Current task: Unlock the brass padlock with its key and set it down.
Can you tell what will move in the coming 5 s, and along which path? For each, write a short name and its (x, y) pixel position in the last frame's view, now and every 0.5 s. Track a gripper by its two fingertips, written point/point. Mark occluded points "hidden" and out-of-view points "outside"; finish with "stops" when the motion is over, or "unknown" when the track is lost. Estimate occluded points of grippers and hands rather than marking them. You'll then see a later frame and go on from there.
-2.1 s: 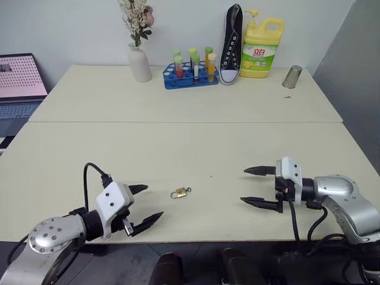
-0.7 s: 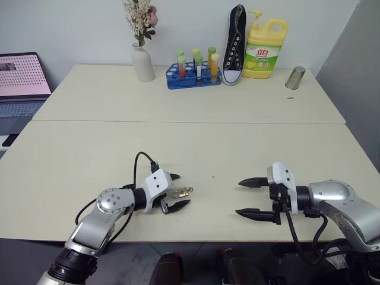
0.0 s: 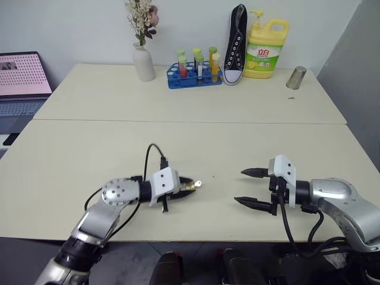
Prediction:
brass padlock: (187, 186) (208, 164) (210, 166) (210, 167) (211, 168) (210, 167) (210, 167) (210, 169) stops
small metal key: (198, 184) (218, 165) (220, 167) (221, 168) (221, 169) (221, 168) (220, 168) (220, 170) (221, 173) stops
left gripper: (194, 180)/(195, 190) (214, 169)/(216, 159) (216, 170)/(218, 161) (216, 172)/(219, 162) (216, 172)/(219, 163) (216, 171)/(218, 162) (216, 171)/(217, 162) (216, 173)/(217, 164) stops
right gripper: (240, 172)/(234, 198) (230, 157)/(222, 179) (226, 160)/(220, 176) (221, 164)/(218, 172) (219, 165)/(217, 171) (221, 164)/(218, 173) (219, 167)/(218, 170) (220, 169)/(218, 171) (219, 172)/(218, 173) stops

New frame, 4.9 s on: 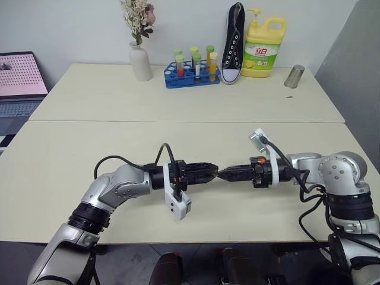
brass padlock: (210, 172) (211, 169) (210, 169) (210, 170) (209, 170) (215, 161) (214, 162) (214, 163) (215, 162) (215, 163) (218, 166)
small metal key: (221, 174) (221, 170) (221, 170) (221, 170) (220, 170) (226, 163) (225, 164) (225, 164) (226, 164) (226, 165) (229, 170)
left gripper: (216, 176)/(218, 167) (216, 173)/(218, 163) (215, 173)/(217, 164) (215, 177)/(217, 162) (215, 180)/(217, 161) (206, 152)/(200, 138) (200, 154)/(202, 151) (207, 162)/(208, 159) (211, 164)/(213, 161) (210, 159)/(212, 156) (196, 184)/(195, 171)
right gripper: (218, 173)/(217, 175) (221, 166)/(217, 179) (214, 163)/(211, 175) (211, 165)/(209, 174) (208, 167)/(207, 172) (217, 161)/(216, 166) (216, 162)/(214, 167) (216, 163)/(214, 168) (216, 163)/(214, 168) (217, 163)/(215, 169) (221, 168)/(219, 173)

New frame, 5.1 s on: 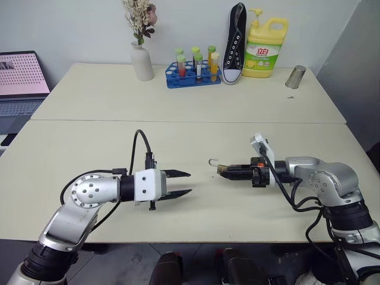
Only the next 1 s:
brass padlock: (219, 167) (217, 178) (219, 176)
small metal key: (230, 171) (227, 180) (228, 179)
left gripper: (192, 190)/(191, 175) (197, 198)/(194, 165) (186, 204)/(180, 173)
right gripper: (221, 169)/(220, 174) (220, 178)/(218, 183) (240, 170)/(236, 190)

